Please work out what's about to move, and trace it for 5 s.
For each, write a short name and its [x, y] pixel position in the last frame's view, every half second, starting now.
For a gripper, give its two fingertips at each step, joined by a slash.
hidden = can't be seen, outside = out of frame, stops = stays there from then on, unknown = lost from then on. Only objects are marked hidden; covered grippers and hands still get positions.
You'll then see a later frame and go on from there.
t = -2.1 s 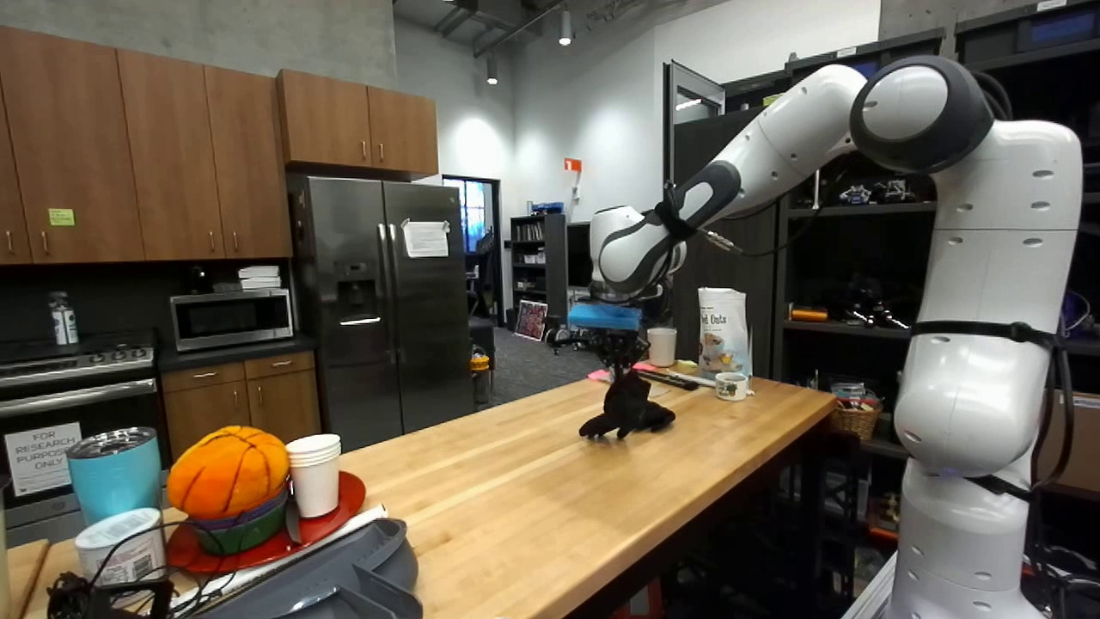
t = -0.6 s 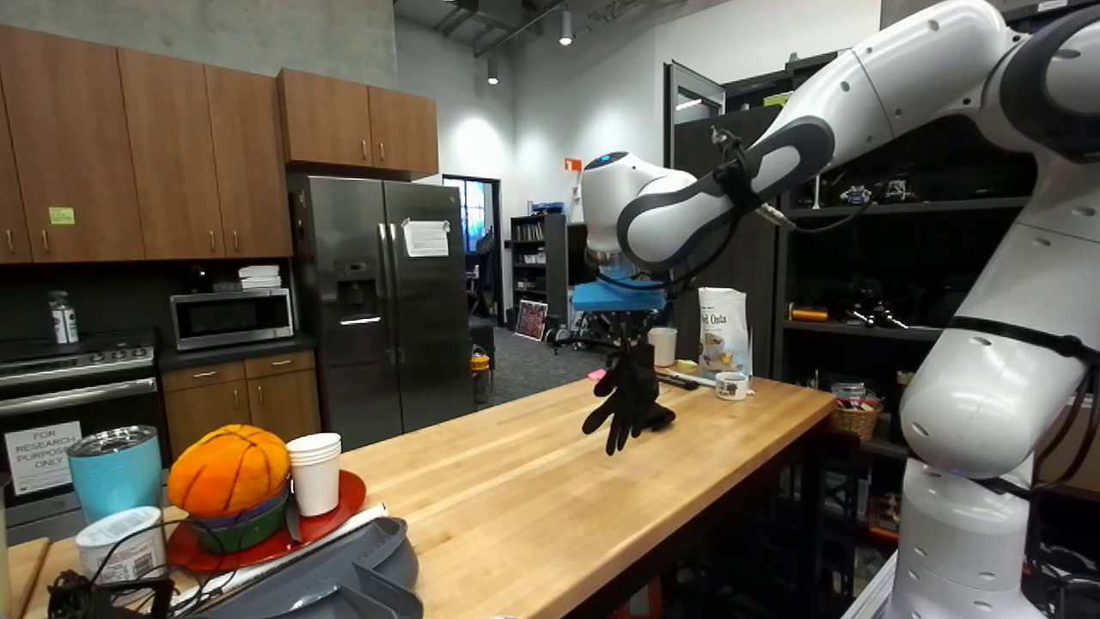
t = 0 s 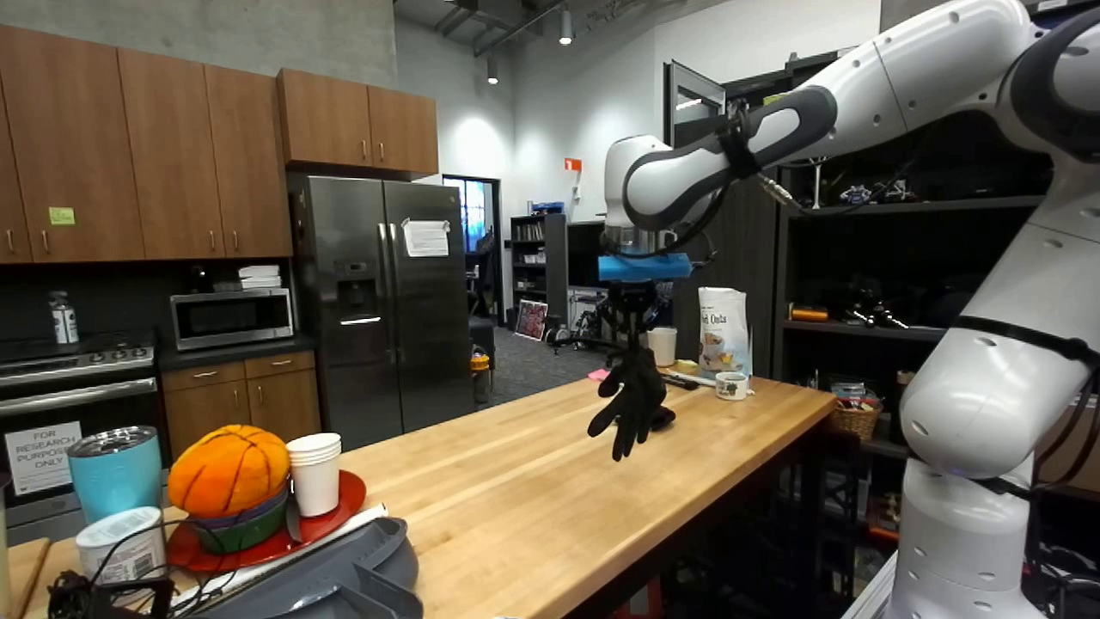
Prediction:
black glove: [631, 401] [638, 399] [646, 434] [650, 456] stops
gripper: [634, 355]/[631, 355] [645, 346]/[642, 346] [651, 359]/[628, 354] [658, 359]/[616, 352] [676, 371]/[632, 368] [690, 393]/[647, 395] [694, 415]/[653, 420] [694, 410]/[654, 413] [688, 410]/[651, 409] [683, 418]/[647, 416] [677, 426]/[642, 424]

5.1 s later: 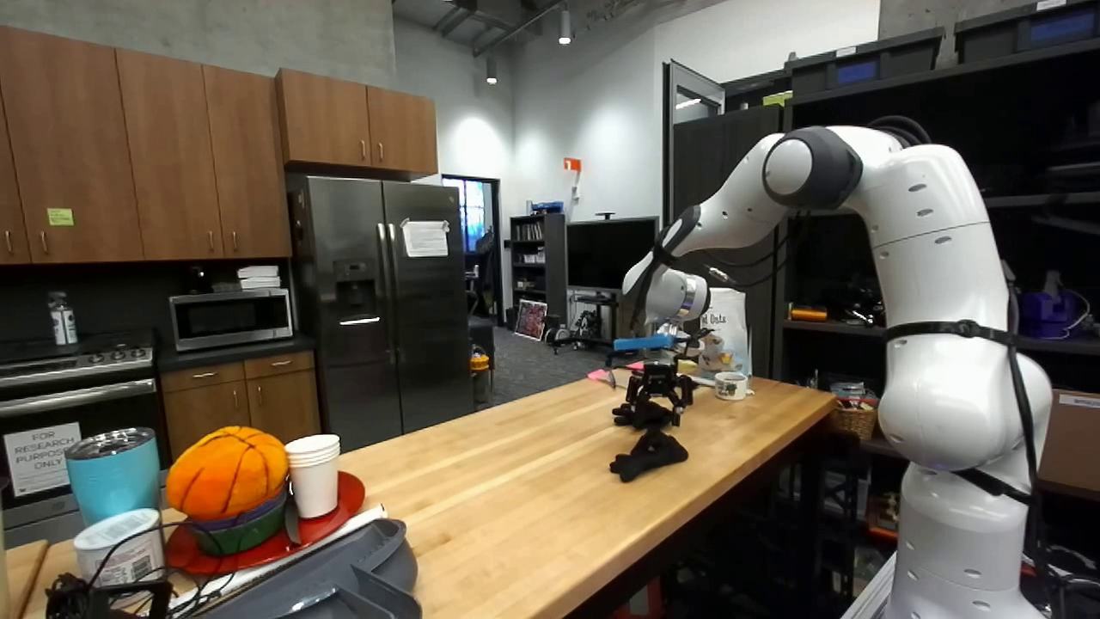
black glove: [650, 456] [647, 457] [642, 455] [633, 433] [625, 405] [619, 381] [625, 400] [631, 418] stops
gripper: [675, 428]/[640, 426] [659, 438]/[637, 436] [647, 439]/[645, 439] [643, 417]/[641, 416] [639, 361]/[637, 360] [628, 349]/[624, 347] [641, 372]/[623, 362] [637, 394]/[609, 382] [636, 390]/[607, 379] [650, 400]/[620, 388] [675, 396]/[645, 386]

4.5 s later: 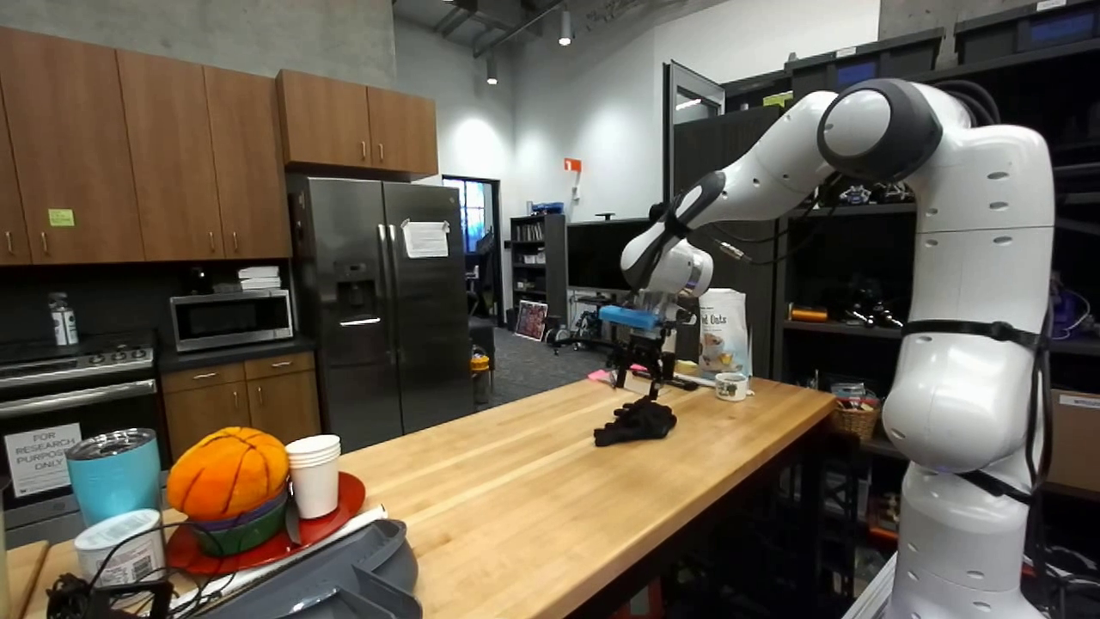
black glove: [632, 425] [632, 425] [632, 425] [632, 425] [632, 425] [632, 425] [632, 424] [633, 414] [637, 383] [652, 350] [681, 334]
gripper: [651, 401]/[620, 389] [677, 395]/[647, 385] [687, 388]/[658, 378] [678, 381]/[649, 373] [671, 392]/[642, 386] [666, 405]/[639, 401] [656, 410]/[646, 408] [650, 402]/[648, 402] [647, 355]/[646, 354] [664, 315]/[662, 314] [687, 306]/[685, 305]

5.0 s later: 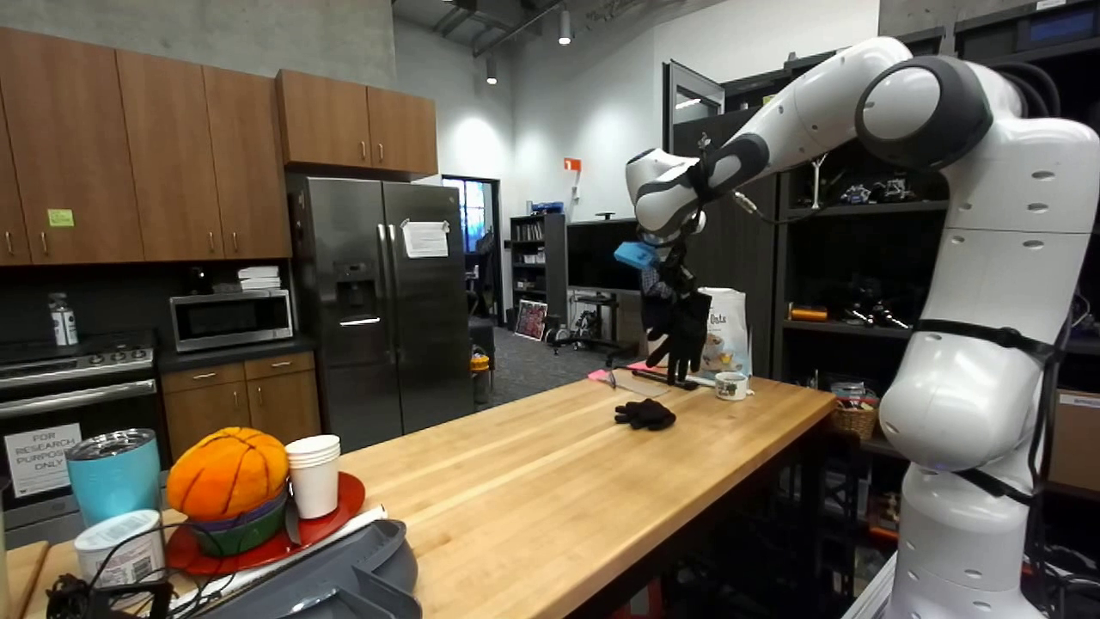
black glove: [681, 334] [700, 338] [685, 342] [669, 345] [644, 353] [617, 362] [608, 366] [604, 365] [591, 368] [573, 385] [561, 388]
gripper: [687, 306]/[685, 305] [698, 309]/[697, 308] [679, 312]/[678, 311] [661, 314]/[660, 313] [639, 317]/[638, 317] [608, 327]/[607, 326] [603, 342]/[602, 341] [604, 333]/[602, 333] [592, 332]/[591, 331] [566, 355]/[564, 355] [556, 354]/[554, 354]

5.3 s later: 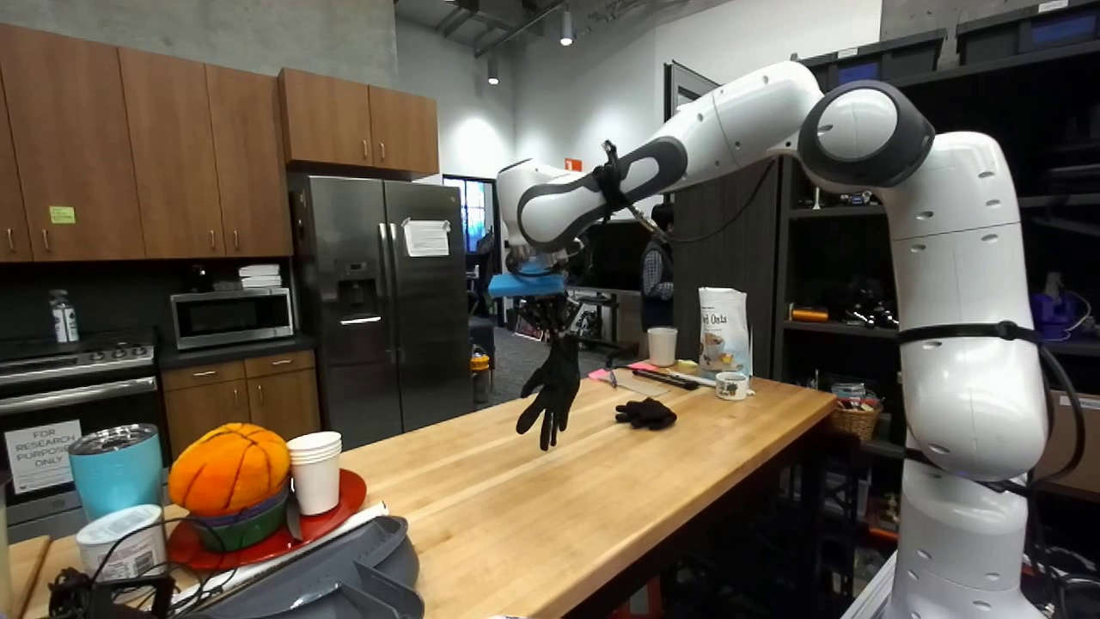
black glove: [553, 390] [566, 390] [592, 408] [607, 438] stops
gripper: [560, 349]/[558, 349] [578, 349]/[576, 349] [602, 362]/[594, 362] [618, 367]/[598, 366] [617, 367]/[591, 368] [617, 379]/[585, 385] [629, 388]/[595, 397] [639, 394]/[604, 403] [650, 403]/[615, 410] [645, 421]/[613, 420] [639, 429]/[613, 426]

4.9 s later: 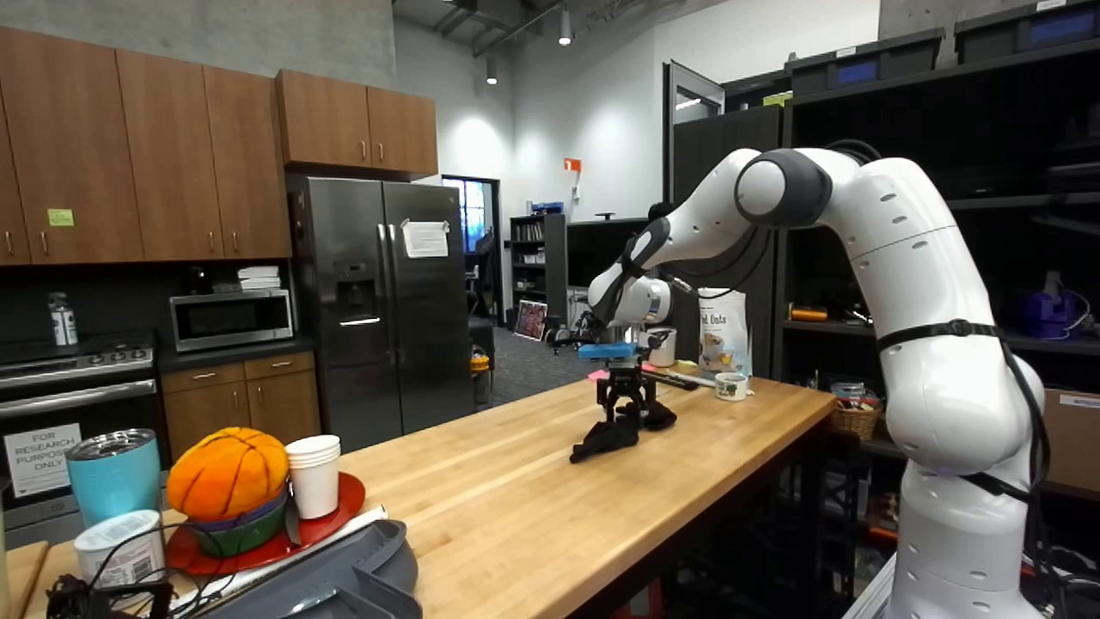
gripper: [641, 428]/[612, 425] [631, 426]/[621, 425] [623, 415]/[622, 415] [623, 414]/[607, 412] [622, 413]/[588, 410] [629, 422]/[593, 422] [621, 430]/[602, 430] [613, 429]/[612, 429] [624, 440]/[606, 441] [615, 446]/[613, 446] [611, 422]/[610, 423]

